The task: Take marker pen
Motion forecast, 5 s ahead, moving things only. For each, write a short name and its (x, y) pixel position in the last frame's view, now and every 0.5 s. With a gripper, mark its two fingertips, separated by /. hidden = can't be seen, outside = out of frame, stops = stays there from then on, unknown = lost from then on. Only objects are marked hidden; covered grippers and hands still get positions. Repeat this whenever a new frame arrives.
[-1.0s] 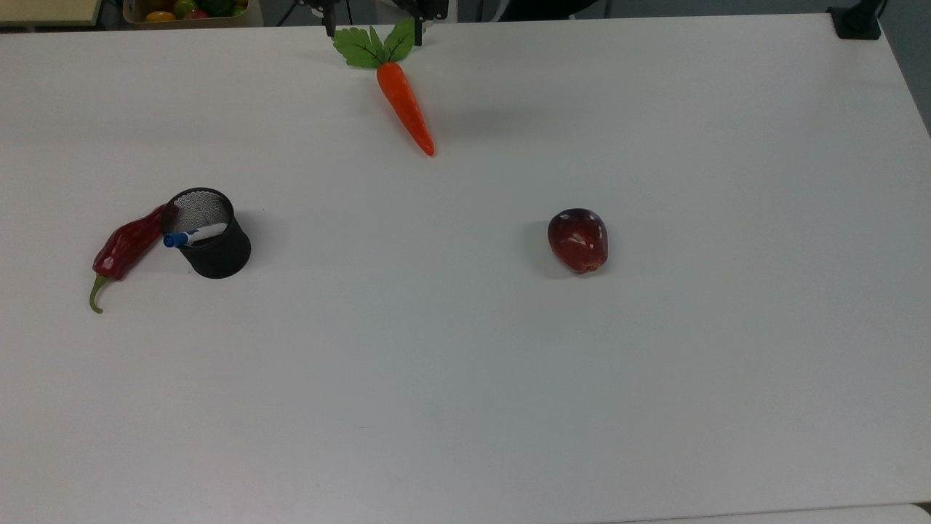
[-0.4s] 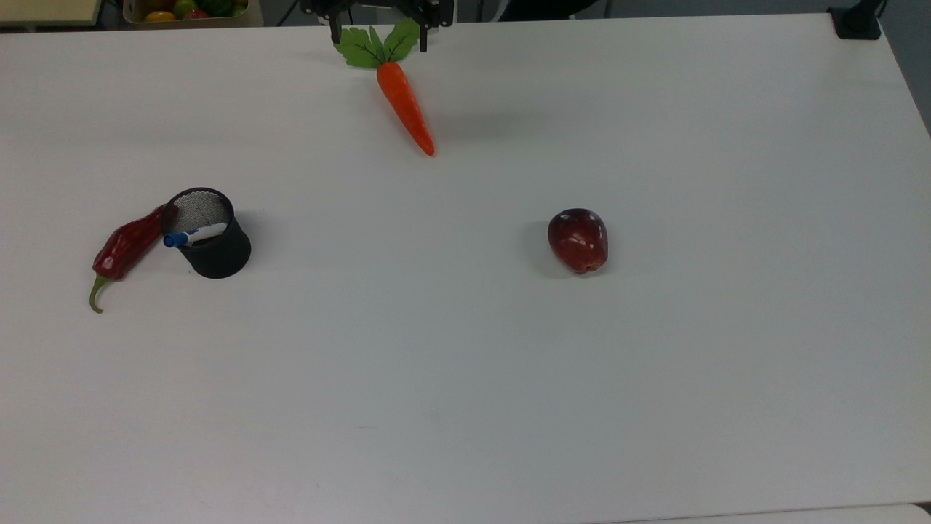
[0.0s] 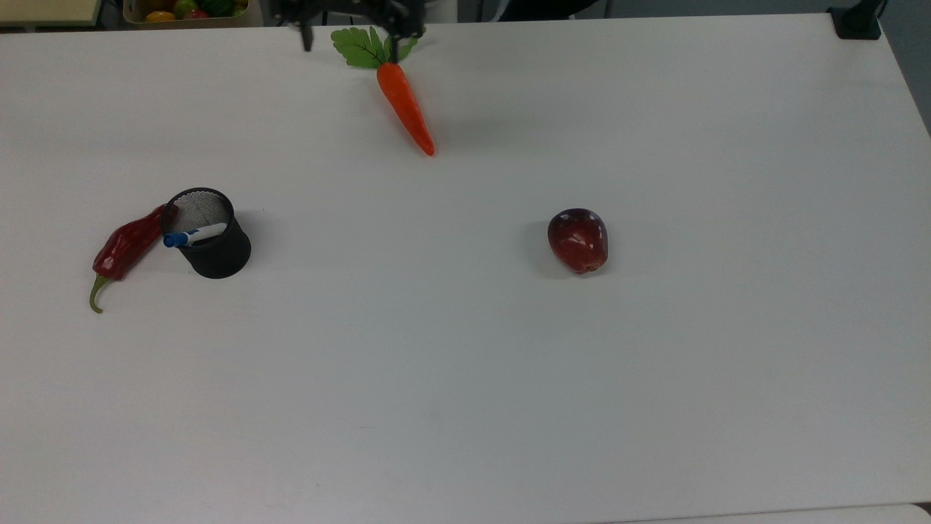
blue and white marker pen: (196, 234) (196, 234) (196, 234) (196, 234) (194, 234) (183, 229) (162, 219) (161, 194) (302, 171) (393, 179) (423, 203)
gripper: (310, 50)/(389, 62) (189, 110)/(261, 133) (128, 175)/(196, 202) (134, 217)/(193, 238) (150, 237)/(180, 246) (159, 241)/(172, 246) (133, 224)/(147, 229) (121, 190)/(136, 195) (296, 199)/(311, 201) (404, 211)/(417, 211) (423, 231)/(435, 231)

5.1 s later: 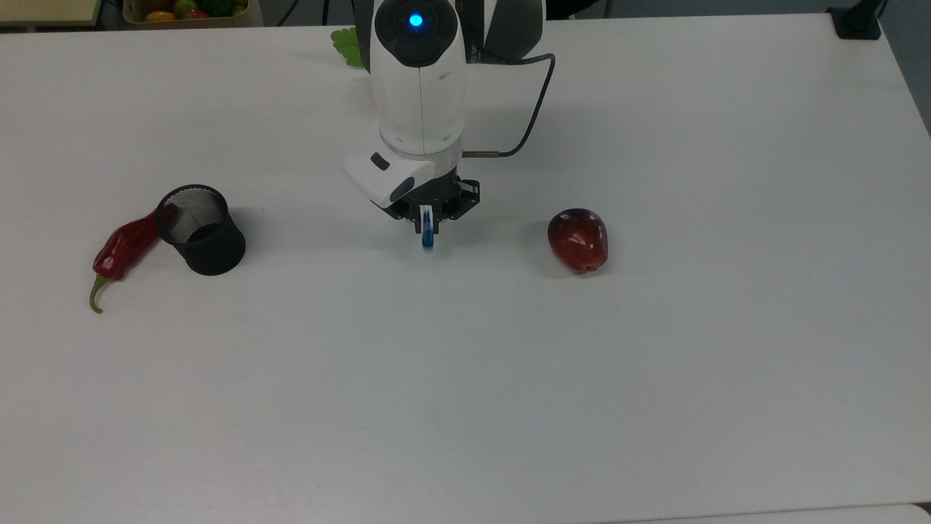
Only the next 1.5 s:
gripper: (422, 231)/(437, 231) (400, 220)/(458, 221) (385, 126)/(461, 128) (356, 19)/(438, 25)

